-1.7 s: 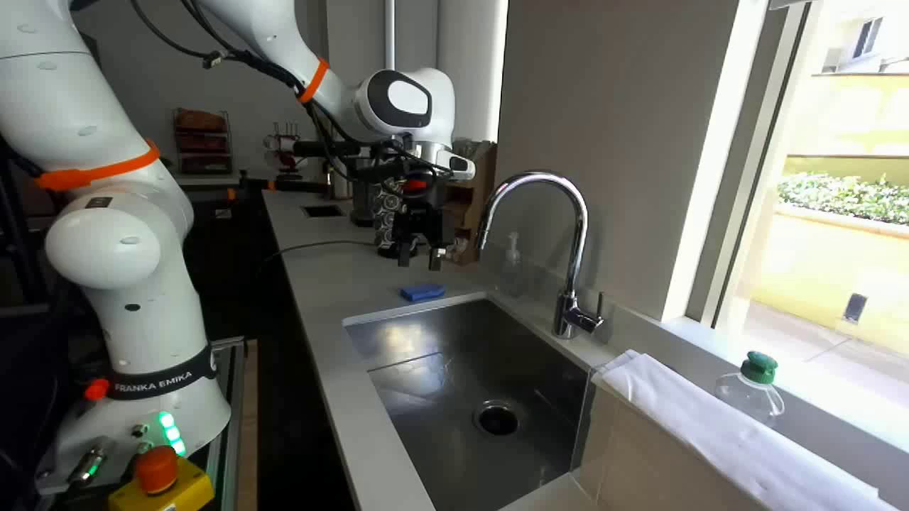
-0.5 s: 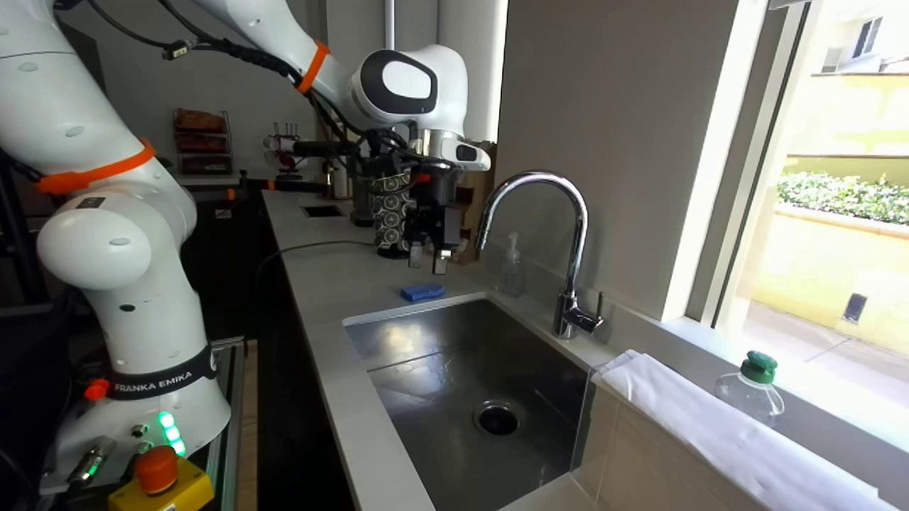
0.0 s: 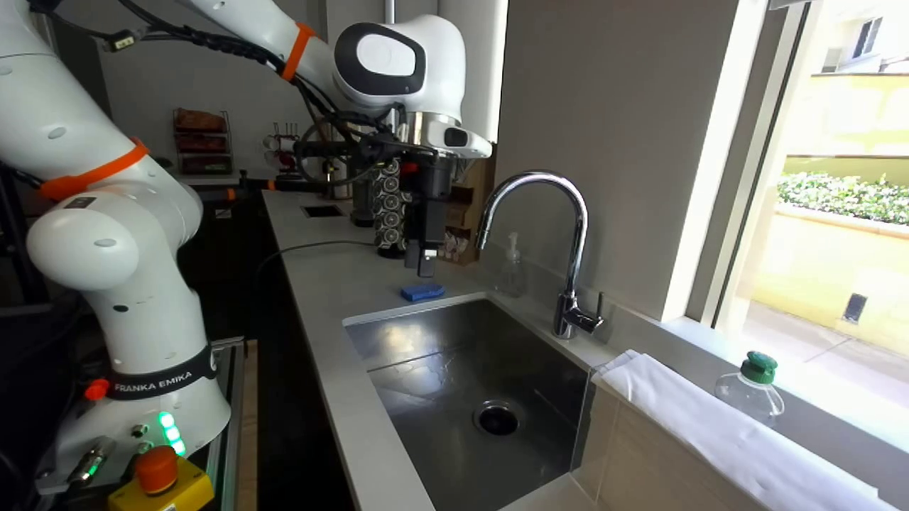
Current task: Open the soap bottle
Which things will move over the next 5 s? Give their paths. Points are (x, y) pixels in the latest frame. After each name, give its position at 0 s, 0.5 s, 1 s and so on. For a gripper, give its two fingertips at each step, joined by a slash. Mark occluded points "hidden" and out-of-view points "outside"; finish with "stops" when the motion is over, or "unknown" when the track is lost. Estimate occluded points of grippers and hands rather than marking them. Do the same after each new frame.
gripper: (427, 277)/(413, 269) (404, 280)/(398, 271) (379, 290)/(382, 280) (364, 289)/(370, 280) (364, 289)/(371, 280) (394, 315)/(391, 295) (454, 352)/(437, 318) (509, 383)/(483, 339) (516, 389)/(490, 344) (544, 421)/(519, 365) (629, 425)/(576, 365)

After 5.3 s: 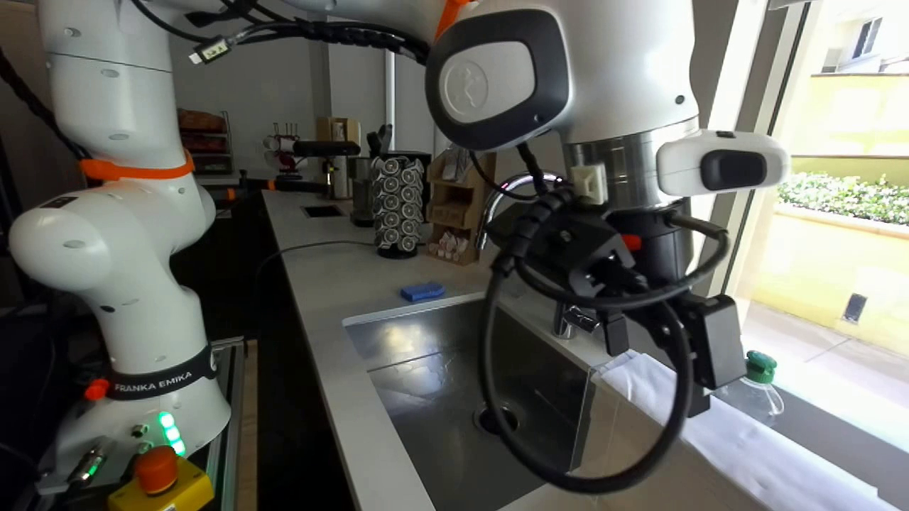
gripper: (689, 413)/(617, 358) (742, 394)/(661, 350) (771, 387)/(686, 349) (775, 386)/(690, 348) (776, 377)/(693, 343) (790, 376)/(712, 346) (785, 376)/(725, 352) (779, 372)/(736, 355) (768, 364)/(751, 357) (767, 361)/(753, 356) (773, 362)/(759, 357)

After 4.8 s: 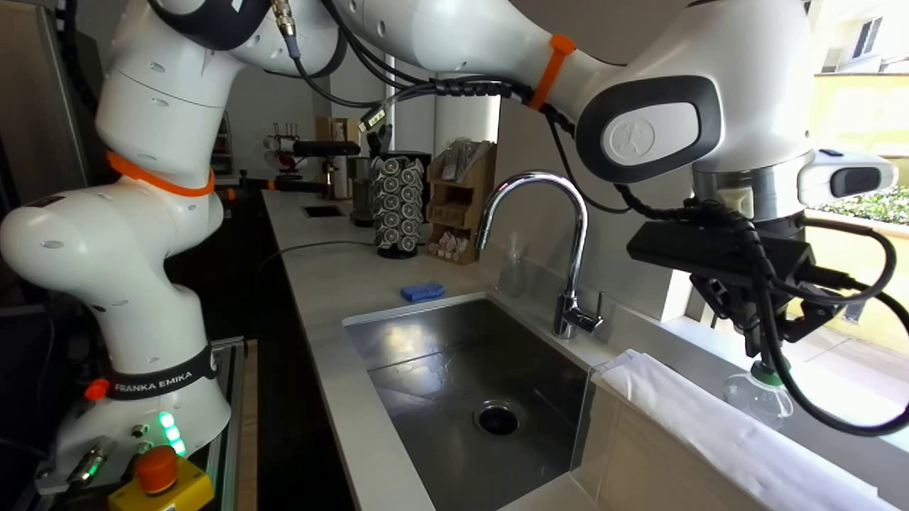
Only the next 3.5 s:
gripper: (770, 362)/(757, 358) (775, 359)/(763, 355) (781, 354)/(768, 350) (790, 361)/(778, 357) (805, 366)/(792, 362) (838, 363)/(788, 348) (864, 348)/(752, 316) (817, 349)/(714, 311)

